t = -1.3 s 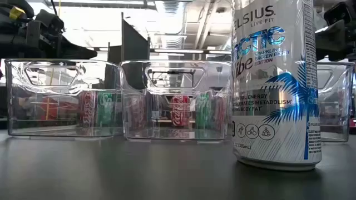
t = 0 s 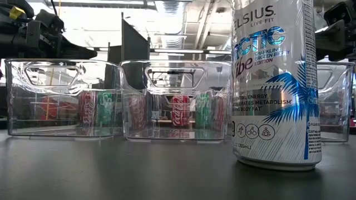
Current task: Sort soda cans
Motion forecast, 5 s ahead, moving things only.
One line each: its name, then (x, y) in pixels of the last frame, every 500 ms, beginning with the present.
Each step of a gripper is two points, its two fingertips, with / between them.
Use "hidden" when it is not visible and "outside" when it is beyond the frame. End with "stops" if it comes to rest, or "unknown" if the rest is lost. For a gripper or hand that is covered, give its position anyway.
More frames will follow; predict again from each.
left gripper: (97, 54)/(96, 53) (95, 46)/(93, 46) (92, 38)/(90, 38) (89, 28)/(86, 34) (87, 10)/(76, 43) (101, 18)/(81, 40) (124, 27)/(117, 29) (127, 53)/(124, 49) (117, 73)/(115, 70) (114, 76)/(111, 73) (112, 83)/(109, 80)
right gripper: (273, 56)/(274, 56) (273, 56)/(274, 56) (273, 56)/(274, 56) (273, 56)/(274, 56) (273, 54)/(275, 54) (276, 46)/(279, 46) (281, 42)/(283, 43) stops

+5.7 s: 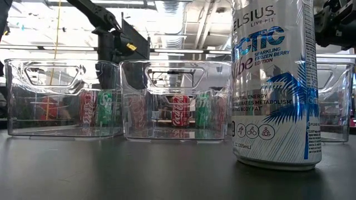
green Sprite can: (105, 108) (105, 108) (105, 108) (105, 108) (105, 108) (103, 108) (101, 85) (99, 63) (97, 41) (97, 62) (93, 83)
left gripper: (108, 96)/(106, 93) (106, 100)/(104, 98) (106, 100)/(104, 98) (107, 103)/(105, 101) (105, 109)/(103, 107) (103, 109)/(102, 107) (100, 87)/(101, 85) (96, 66)/(99, 64) (92, 44)/(97, 43) (95, 65)/(98, 63) (92, 86)/(96, 83)

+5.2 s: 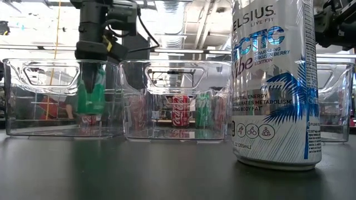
green Sprite can: (91, 91) (90, 97) (90, 102) stops
left gripper: (90, 94)/(94, 92) (89, 102)/(93, 98) (90, 107)/(94, 103) (89, 108)/(96, 103) (97, 93)/(102, 91) (106, 77)/(109, 76) (112, 69)/(107, 66) (103, 76)/(104, 74) (89, 87)/(103, 87) (87, 94)/(98, 93) (88, 100)/(97, 99)

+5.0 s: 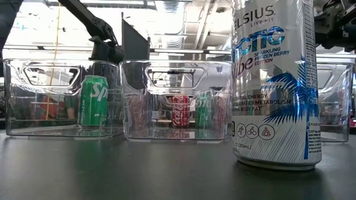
red Coca-Cola can: hidden hidden hidden hidden hidden hidden (136, 55) (160, 35) (162, 65) (162, 85) (163, 94)
left gripper: (88, 100)/(97, 99) (87, 105)/(96, 104) (87, 108)/(94, 107) (88, 108)/(94, 106) (93, 103)/(98, 101) (112, 80)/(111, 79) (135, 55)/(130, 54) (157, 36)/(154, 35) (157, 67)/(158, 65) (158, 86)/(160, 83) (158, 95)/(161, 91)

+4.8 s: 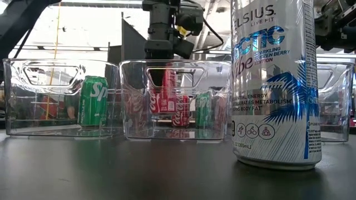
red Coca-Cola can: (162, 91) (163, 97) (164, 97) (164, 97) (165, 98) (166, 98) (166, 100) (165, 102) stops
left gripper: (158, 92)/(160, 88) (159, 99)/(161, 96) (160, 99)/(162, 96) (161, 99)/(163, 96) (163, 99)/(165, 96) (165, 99)/(166, 96) (164, 100)/(166, 97) (163, 102)/(165, 98) (165, 93)/(166, 90) (168, 74)/(168, 72) (172, 69)/(171, 67)

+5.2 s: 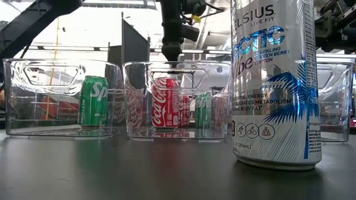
red Coca-Cola can: (180, 111) (180, 111) (180, 111) (180, 111) (180, 111) (180, 111) (180, 111) (180, 110) (179, 110) (181, 95) (184, 59)
left gripper: (174, 72)/(172, 69) (177, 75)/(173, 74) (181, 79)/(174, 79) (184, 82)/(175, 83) (184, 88)/(175, 88) (182, 94)/(174, 94) (181, 101)/(174, 101) (182, 104)/(175, 103) (182, 107)/(176, 105) (184, 94)/(178, 92) (189, 58)/(181, 57)

